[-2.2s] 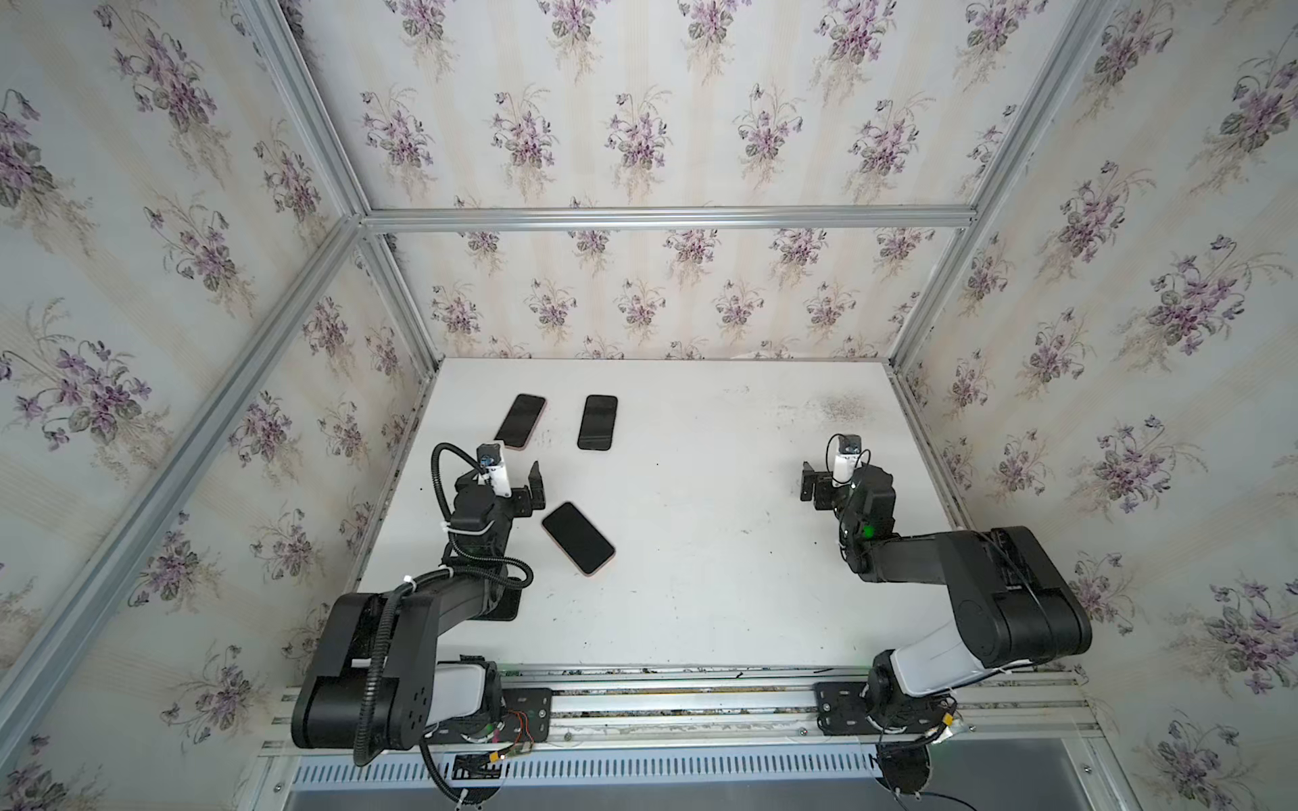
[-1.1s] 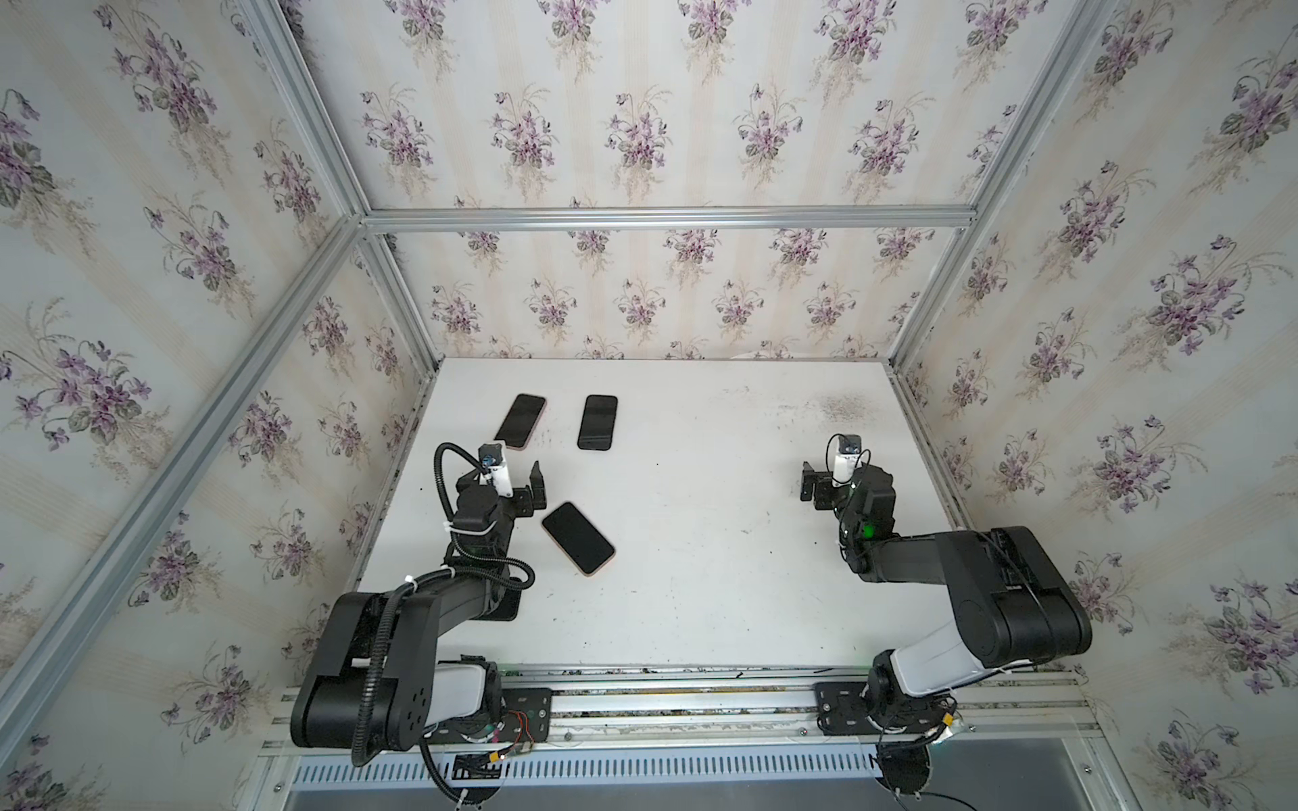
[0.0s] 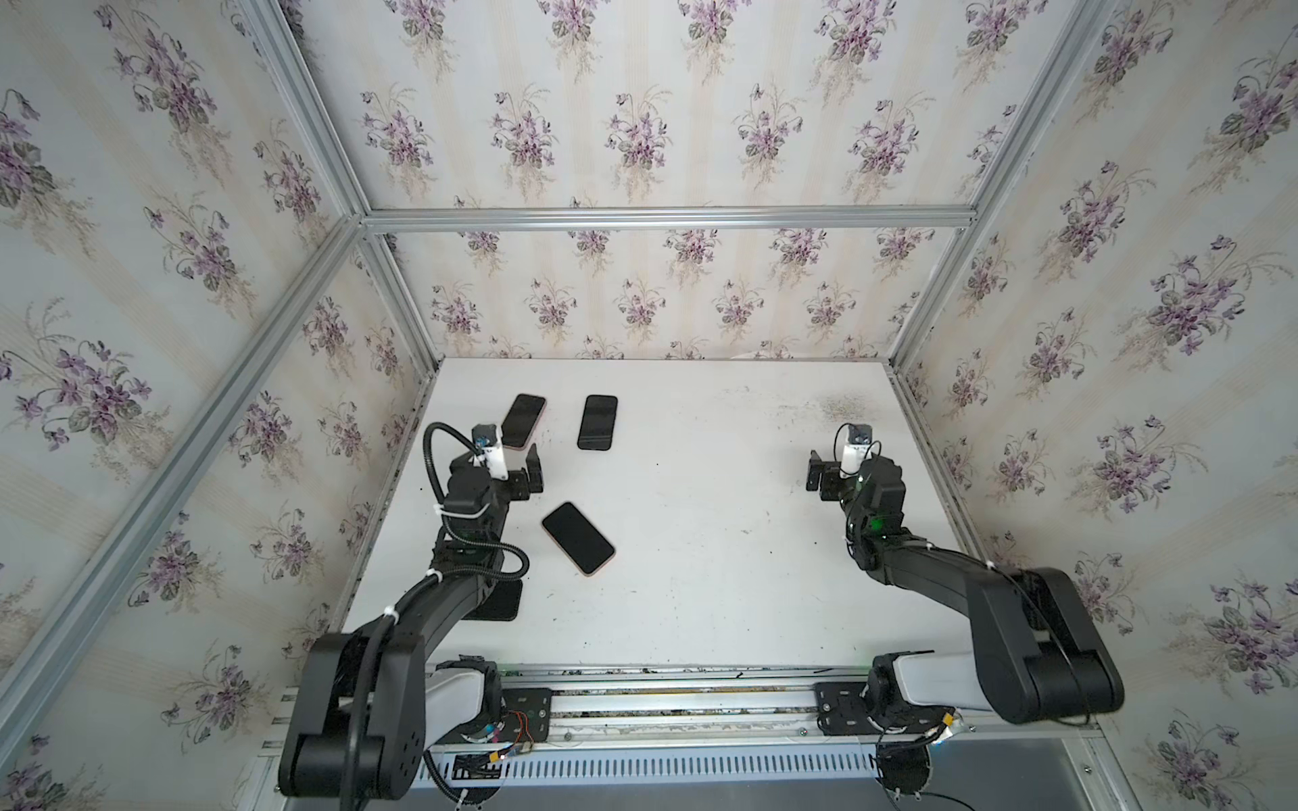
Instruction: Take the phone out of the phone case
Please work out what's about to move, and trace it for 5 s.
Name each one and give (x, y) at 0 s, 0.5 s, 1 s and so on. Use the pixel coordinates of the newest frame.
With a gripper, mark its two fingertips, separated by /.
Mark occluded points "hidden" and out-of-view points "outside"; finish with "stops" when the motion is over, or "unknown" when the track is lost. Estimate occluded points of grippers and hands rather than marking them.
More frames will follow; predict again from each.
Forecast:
robot's left gripper: (482, 448)/(535, 448) (483, 444)/(537, 432) (531, 541)/(579, 517) (547, 571)/(594, 542) (552, 564)/(594, 532) (552, 554)/(591, 520) (554, 553)/(591, 520) (554, 553)/(589, 523) (556, 553)/(586, 528) (558, 553)/(589, 529) (575, 542)/(607, 518)
robot's right gripper: (813, 453)/(865, 453) (817, 444)/(870, 449) (741, 530)/(787, 523) (724, 550)/(771, 541) (709, 545)/(754, 536) (695, 544)/(738, 532) (688, 544)/(728, 532) (686, 544)/(727, 532) (683, 546)/(722, 536) (676, 546)/(713, 537) (668, 546)/(704, 539)

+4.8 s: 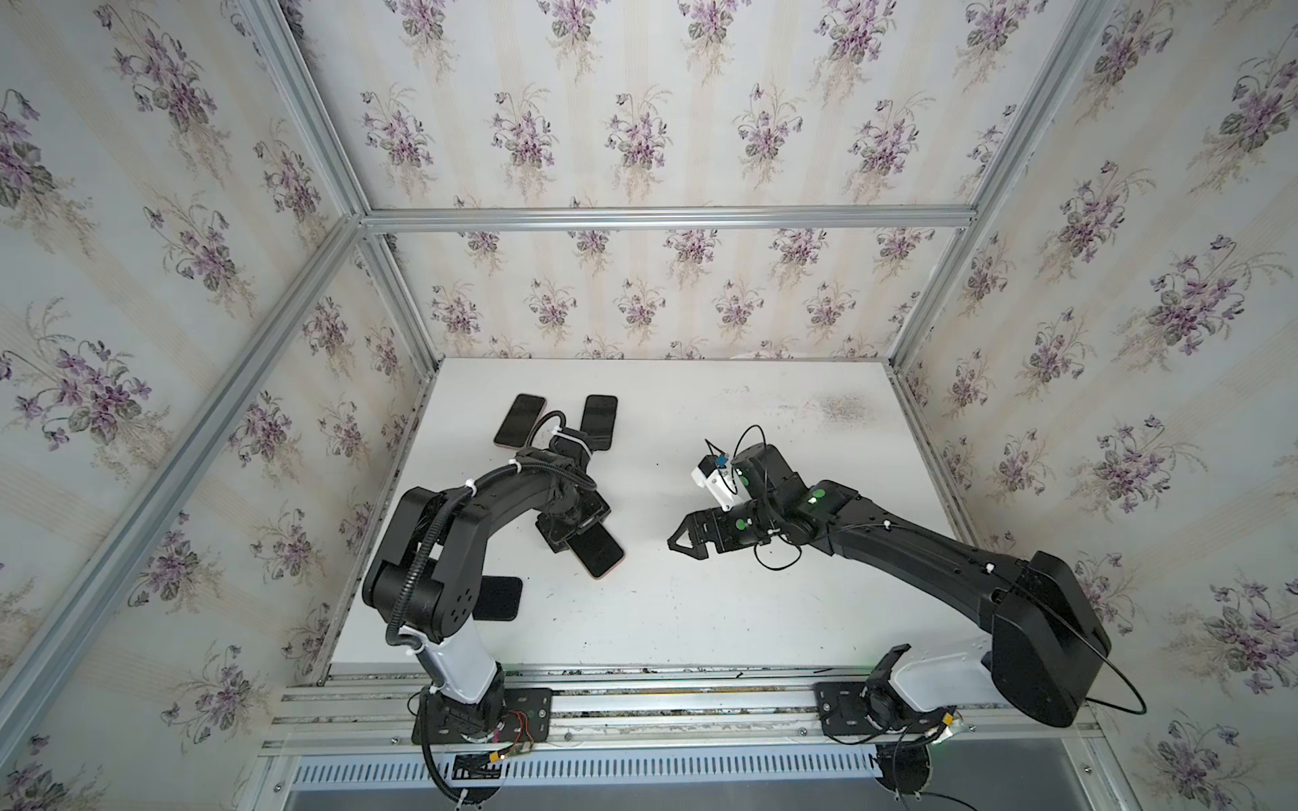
black smartphone: (590, 541) (610, 529) (635, 511) (646, 500) (650, 493) (658, 477) (705, 434) (715, 438) (718, 450) stops
pink phone case: (590, 541) (610, 529) (635, 511) (646, 500) (650, 493) (658, 477) (705, 434) (715, 438) (718, 450) stops
robot's left gripper: (569, 546)/(600, 522) (588, 533)/(621, 511) (616, 504)/(650, 487) (626, 491)/(661, 476) (632, 485)/(666, 472) (631, 465)/(673, 448) (596, 392)/(640, 378) (646, 381)/(679, 403) (672, 399)/(689, 436) (694, 423)/(697, 436) (696, 430)/(697, 434)
robot's right gripper: (671, 545)/(707, 536) (660, 543)/(694, 537) (649, 537)/(677, 533) (650, 529)/(666, 528) (654, 518)/(661, 518) (658, 507)/(661, 507) (707, 469)/(710, 469) (726, 463)/(728, 456) (723, 484)/(724, 476) (721, 489)/(721, 482) (717, 495)/(718, 482)

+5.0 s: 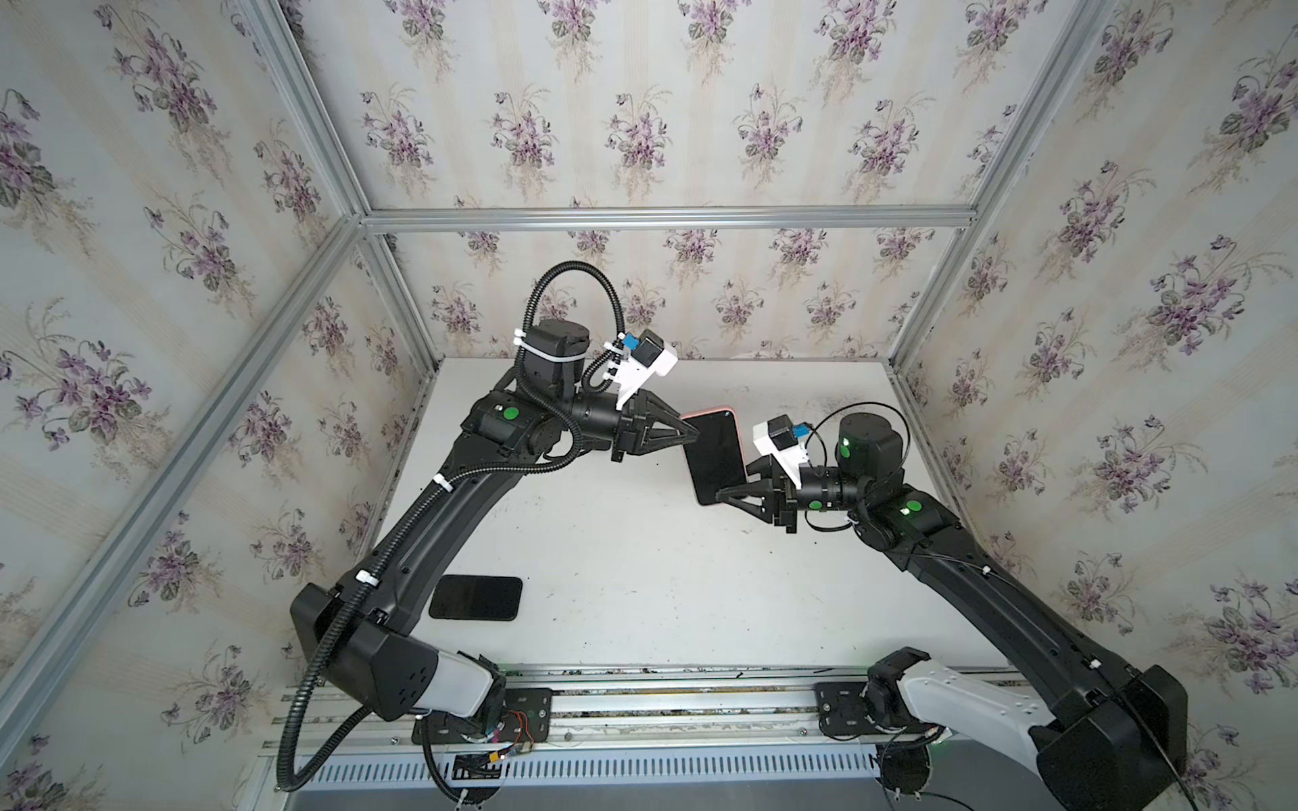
black smartphone: (714, 456) (704, 421) (694, 386) (684, 351) (684, 351) (684, 347) (684, 339) (688, 341) (702, 330) stops
pink phone case: (714, 456) (704, 422) (694, 387) (684, 353) (684, 353) (684, 349) (684, 341) (688, 343) (702, 333) stops
robot's left gripper: (696, 430)/(697, 434) (663, 342)/(666, 341) (653, 336)/(655, 331) (649, 346)/(650, 341) (649, 347)/(650, 342) (649, 344)/(649, 339) (648, 338)/(648, 333) (654, 339)/(654, 334) (665, 326)/(665, 321) stops
robot's right gripper: (717, 495)/(718, 482) (741, 439)/(761, 424) (733, 415)/(747, 420) (717, 397)/(727, 405) (714, 383)/(717, 389) (713, 378)/(715, 383) (712, 376)/(712, 378) (721, 383)/(722, 383) (765, 404)/(779, 405) (735, 385)/(735, 386) (733, 376)/(732, 378)

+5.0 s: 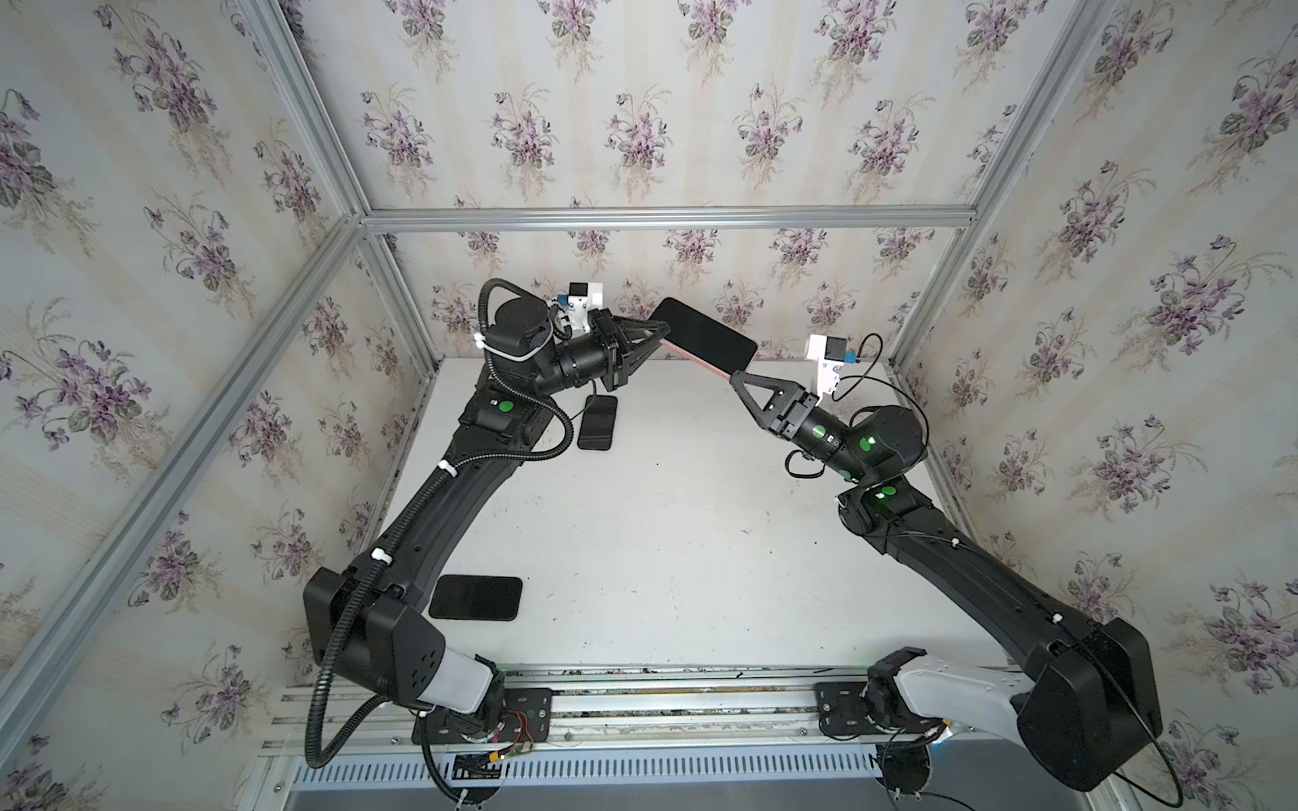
black smartphone: (702, 337) (702, 328) (707, 337) (720, 348) (720, 345) (665, 462) (661, 476) (667, 474) (671, 478) (674, 482) (687, 483)
pink phone case: (702, 339) (702, 330) (707, 339) (720, 350) (720, 345) (665, 462) (661, 476) (667, 474) (671, 478) (674, 482) (687, 483)
robot's left gripper: (667, 332)/(668, 327) (667, 328)/(667, 323) (675, 334)/(675, 329) (680, 335)/(681, 330) (685, 323)/(687, 320) (648, 435)/(650, 439) (645, 452)/(647, 457) (652, 450)/(654, 455) (654, 450)/(655, 455) (660, 453)/(662, 458) (681, 451)/(682, 455)
robot's right gripper: (733, 376)/(732, 379) (730, 373)/(729, 374) (724, 391)/(725, 389) (761, 422)/(781, 411) (777, 418)/(806, 394) (735, 491)/(743, 452) (704, 527)/(700, 494) (694, 526)/(691, 501) (693, 521)/(692, 507) (696, 524)/(695, 517) (701, 527)/(700, 519)

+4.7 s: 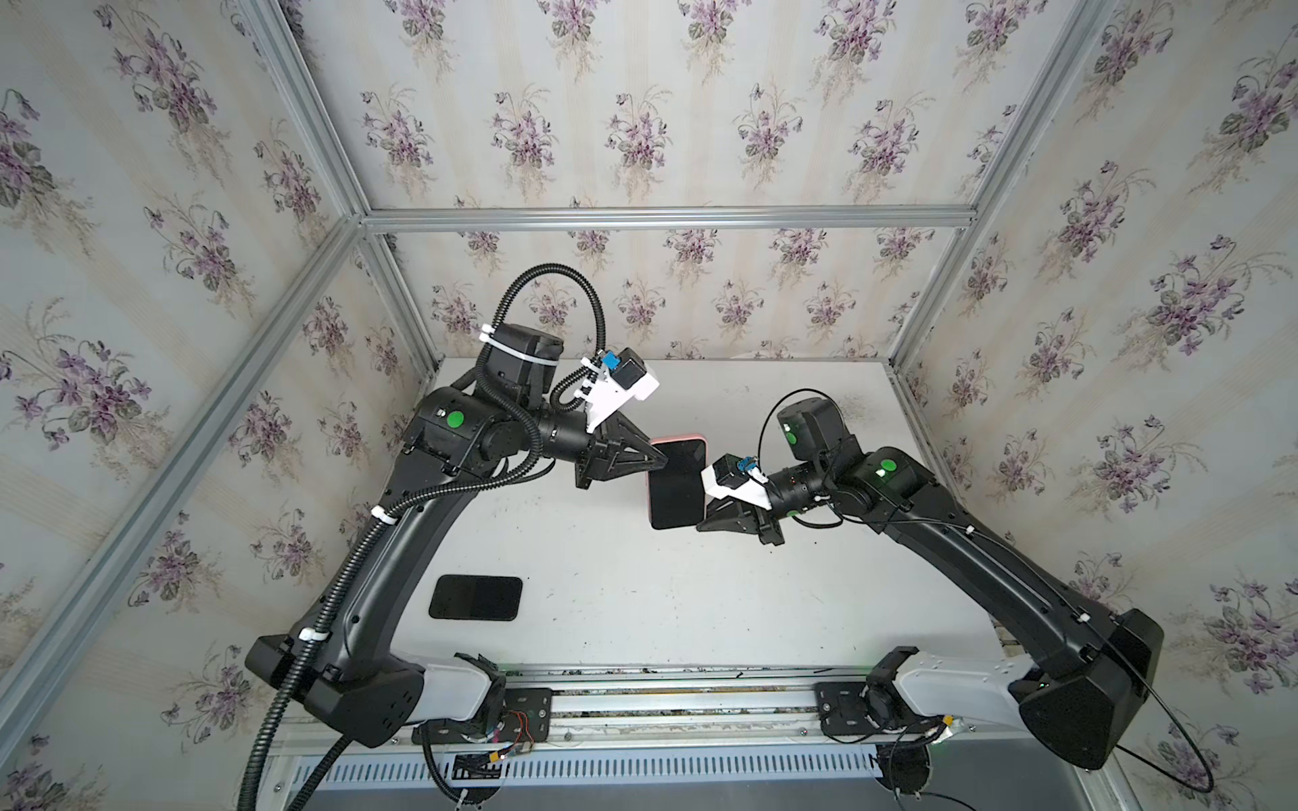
black smartphone: (677, 483) (693, 483) (698, 455) (696, 410) (706, 373) (708, 373) (709, 372) (715, 377) (718, 384) (719, 399) (722, 422)
pink phone case: (677, 483) (693, 483) (697, 455) (694, 410) (706, 375) (708, 375) (709, 374) (714, 379) (716, 386) (718, 401) (722, 424)
robot's left gripper: (664, 455)/(666, 460) (693, 446)/(694, 450) (702, 438)/(703, 440) (673, 376)/(674, 374) (676, 345)/(676, 341) (678, 346)/(678, 343) (680, 345)/(680, 342) (689, 351)/(689, 349) (689, 355)/(689, 352) (691, 368)/(691, 366) (694, 406)/(697, 389)
robot's right gripper: (698, 527)/(697, 519) (703, 528)/(702, 520) (707, 512)/(707, 503) (736, 488)/(758, 456) (735, 448)/(747, 435) (725, 431)/(733, 422) (726, 430)/(733, 420) (726, 424)/(732, 418) (732, 425)/(736, 422) (732, 431)/(732, 431) (736, 454)/(737, 455)

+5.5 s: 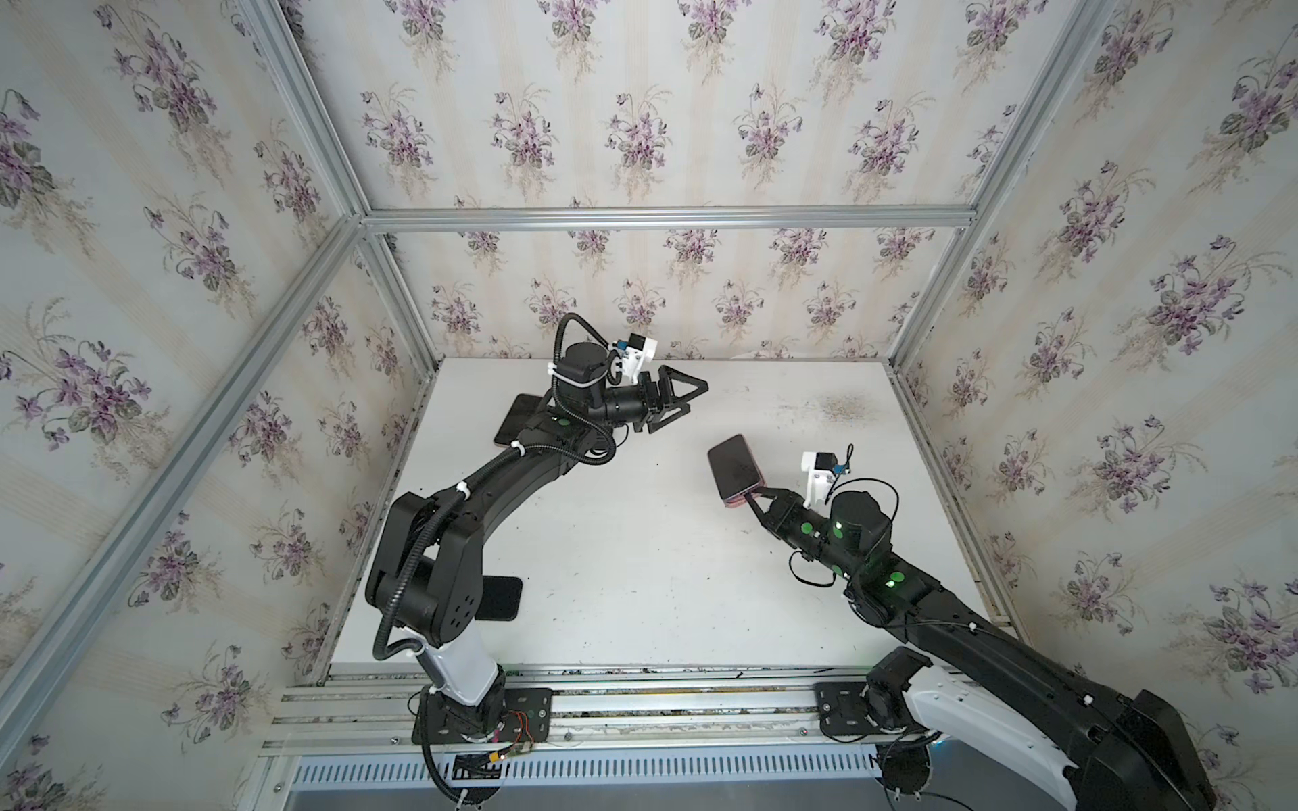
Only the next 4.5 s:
black smartphone: (734, 468) (742, 483) (742, 485) (740, 487) (736, 486) (730, 483) (705, 489) (685, 495) hidden (704, 533)
pink phone case: (736, 472) (744, 489) (744, 489) (745, 491) (748, 493) (750, 493) (762, 500) (768, 508) (765, 513) (766, 518)
robot's left gripper: (691, 407)/(707, 388) (710, 475)/(741, 489) (714, 488)/(744, 511) (720, 489)/(748, 511) (724, 484)/(742, 500) (734, 487)/(738, 491) (711, 467)/(715, 471) (680, 495)/(683, 499) (691, 526)/(693, 530) (699, 534)/(701, 541)
robot's right gripper: (744, 489)/(746, 490) (750, 500)/(752, 502) (748, 501)/(750, 504) (748, 502)/(750, 505) (752, 504)/(753, 507) (753, 505)/(754, 507) (765, 513)/(767, 516) (773, 525)/(775, 528) (770, 520)/(772, 524) (770, 531)/(772, 534)

